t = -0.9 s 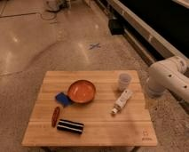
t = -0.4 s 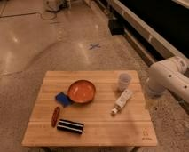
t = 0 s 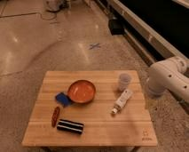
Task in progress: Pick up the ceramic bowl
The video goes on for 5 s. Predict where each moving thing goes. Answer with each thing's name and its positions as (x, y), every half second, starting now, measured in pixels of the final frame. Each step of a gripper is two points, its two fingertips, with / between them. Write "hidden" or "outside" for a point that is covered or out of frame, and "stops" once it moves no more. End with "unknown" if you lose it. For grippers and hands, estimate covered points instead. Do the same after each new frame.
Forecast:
robot's right gripper: (145, 108)/(140, 90) (145, 108)/(140, 90) (145, 108)/(140, 90) (145, 108)/(140, 90) (124, 110)/(117, 94) (106, 105)/(99, 91) (98, 103)/(91, 90) (93, 105)/(86, 92) (90, 108)/(84, 97) (88, 104)/(87, 102) (88, 100)/(88, 99)

